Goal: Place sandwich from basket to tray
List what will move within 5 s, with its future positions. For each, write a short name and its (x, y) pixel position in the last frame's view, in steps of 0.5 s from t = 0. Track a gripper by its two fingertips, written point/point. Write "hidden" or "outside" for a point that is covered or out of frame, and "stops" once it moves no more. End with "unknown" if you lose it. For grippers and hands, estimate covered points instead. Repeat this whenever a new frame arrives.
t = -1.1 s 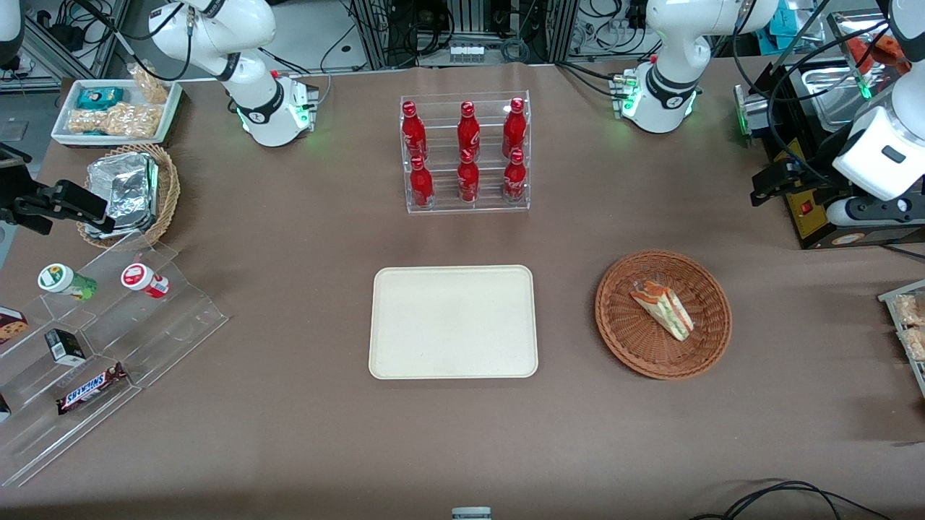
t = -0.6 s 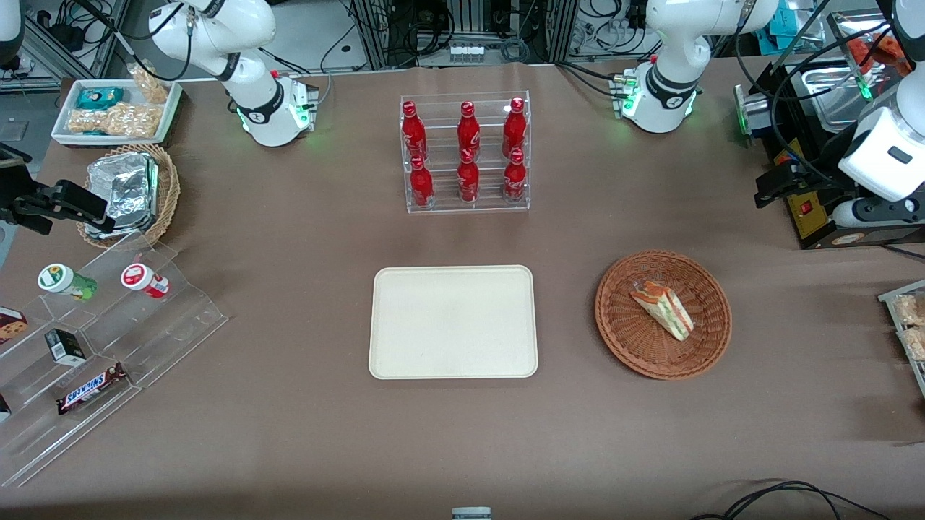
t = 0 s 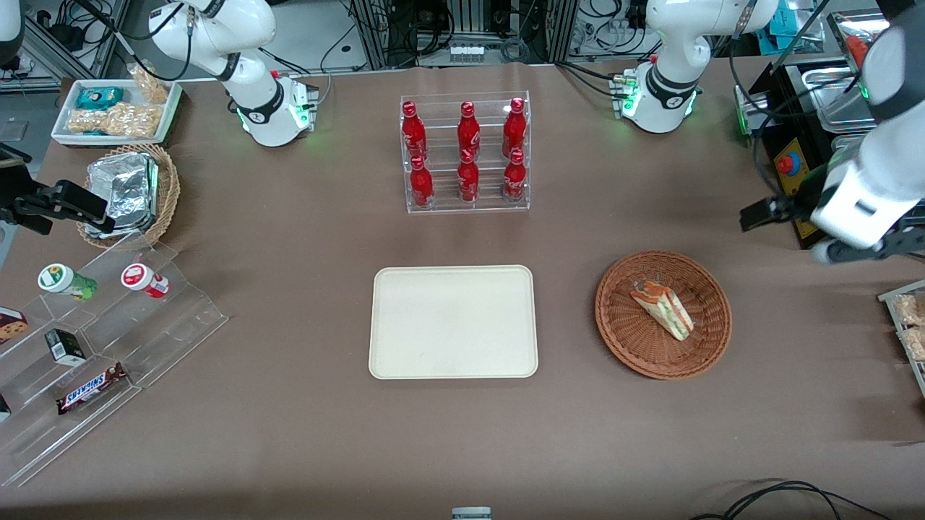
wrapped triangular sandwich: (662, 309) (662, 309) (662, 309) (667, 306) (672, 303) (619, 310) (533, 332) (468, 328) (449, 322) stops
gripper: (744, 227)/(797, 218) (694, 278)/(738, 267) (666, 304)/(693, 274) (655, 314)/(672, 281) (664, 301)/(670, 289) (623, 301)/(628, 296) (521, 319)/(527, 317) (458, 303)/(464, 303) (449, 305)/(455, 304) (441, 307)/(461, 303) (460, 295)/(504, 283)

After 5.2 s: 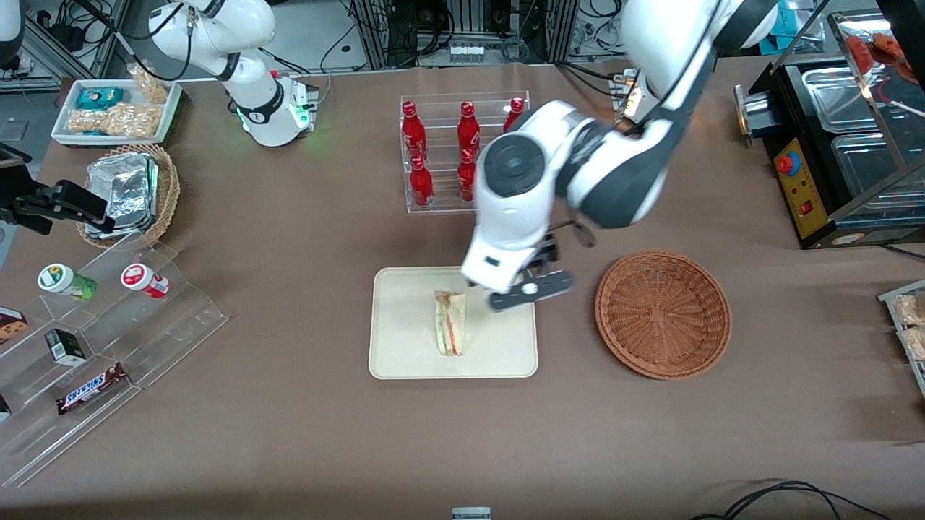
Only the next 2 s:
gripper: (488, 285)/(535, 271) (591, 287)/(634, 264) (679, 248)/(729, 231) (731, 216)/(788, 210) (799, 203)/(860, 203)

